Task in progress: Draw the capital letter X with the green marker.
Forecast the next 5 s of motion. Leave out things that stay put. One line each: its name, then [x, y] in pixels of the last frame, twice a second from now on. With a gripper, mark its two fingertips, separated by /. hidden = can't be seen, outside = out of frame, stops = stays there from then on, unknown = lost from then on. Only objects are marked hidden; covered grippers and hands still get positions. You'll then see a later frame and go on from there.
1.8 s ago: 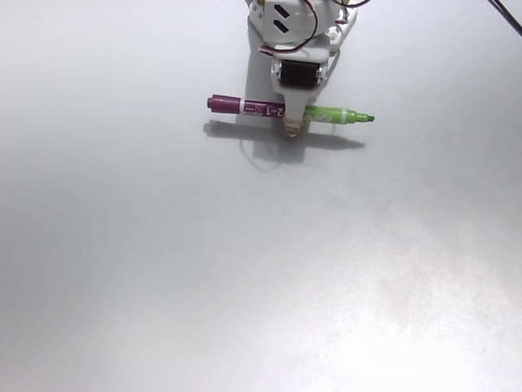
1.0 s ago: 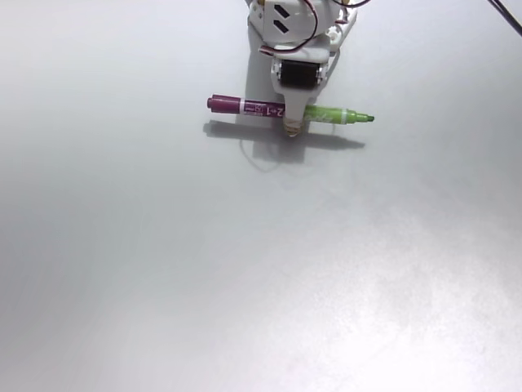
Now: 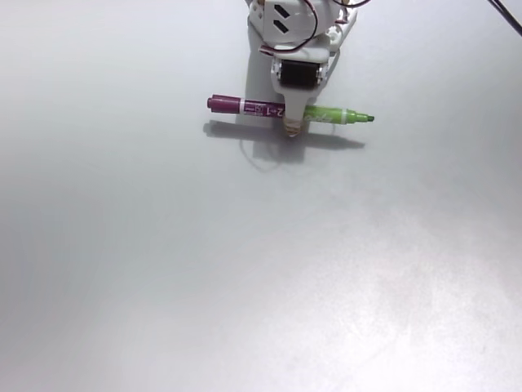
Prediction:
green and purple marker: [289, 110] [287, 113] [295, 117] [289, 83] [119, 160] [74, 184] [77, 209] [79, 233] [121, 232] [146, 229] [129, 261]
white robot gripper: [292, 136]/[292, 132] [292, 138]/[292, 135] [303, 142]/[302, 139] [299, 121]/[290, 121] [117, 205]/[106, 207] [55, 220]/[40, 216] [62, 241]/[47, 238] [70, 263]/[54, 261] [113, 261]/[98, 261] [139, 260]/[124, 259] [123, 296]/[108, 294]

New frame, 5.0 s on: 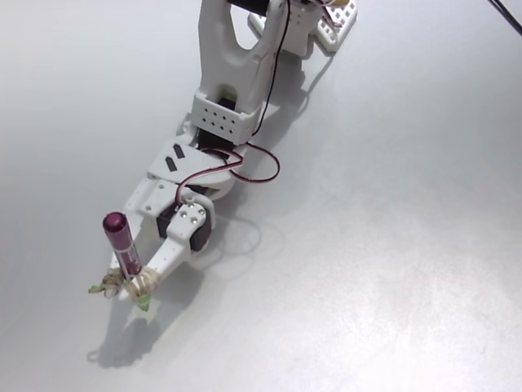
green and purple marker: [129, 261] [120, 254] [122, 240] [123, 225] [189, 212] [270, 175] [286, 134] [292, 121] [288, 112] [285, 110] [284, 109]
white robot gripper: [123, 296]/[108, 294] [113, 287]/[97, 285] [114, 271]/[99, 270] [116, 256]/[101, 255] [188, 244]/[180, 243] [276, 207]/[274, 205] [292, 161]/[291, 158] [297, 147]/[296, 144] [292, 137]/[292, 134] [289, 135]/[289, 132] [288, 134]/[288, 131]

